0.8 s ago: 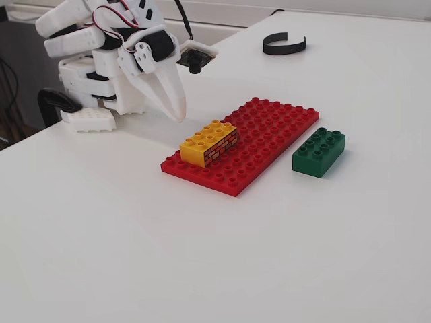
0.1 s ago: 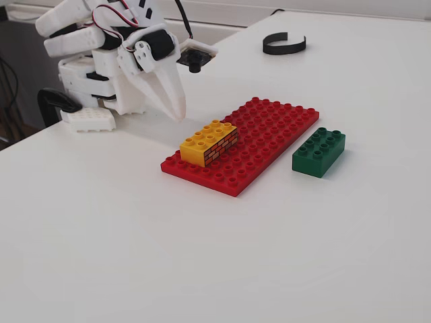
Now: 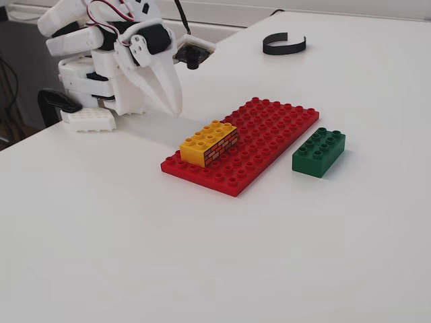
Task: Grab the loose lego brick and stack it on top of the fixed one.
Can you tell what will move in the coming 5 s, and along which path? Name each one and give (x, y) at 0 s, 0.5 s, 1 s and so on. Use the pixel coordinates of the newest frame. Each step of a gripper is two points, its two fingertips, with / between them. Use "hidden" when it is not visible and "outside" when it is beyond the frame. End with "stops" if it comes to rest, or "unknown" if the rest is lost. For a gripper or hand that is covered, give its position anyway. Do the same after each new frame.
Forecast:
green lego brick: (319, 153) (319, 153) (319, 153) (319, 153) (319, 153) (313, 148) (285, 123) (258, 98) (226, 113) (205, 124) (209, 123)
white robot gripper: (174, 116)/(179, 114) (193, 75)/(198, 71) (256, 102)/(269, 99) (306, 128)/(333, 128) (297, 142)/(340, 147) (284, 147)/(334, 156) (262, 124)/(305, 134) (240, 101)/(276, 113) (211, 115)/(242, 127) (191, 126)/(220, 139) (194, 124)/(225, 137)

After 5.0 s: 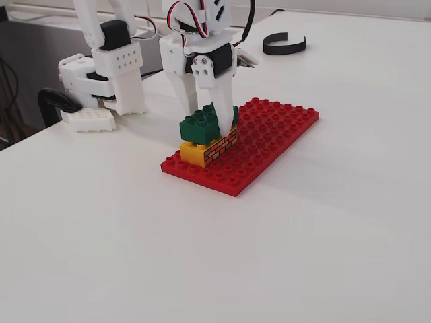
white robot gripper: (194, 124)/(225, 137) (193, 125)/(223, 138) (192, 127)/(222, 139) (190, 128)/(232, 142) (196, 118)/(243, 129) (202, 79)/(249, 83) outside (174, 57)/(178, 51) (177, 96)/(181, 92) (172, 123)/(177, 120) (170, 127)/(175, 124)

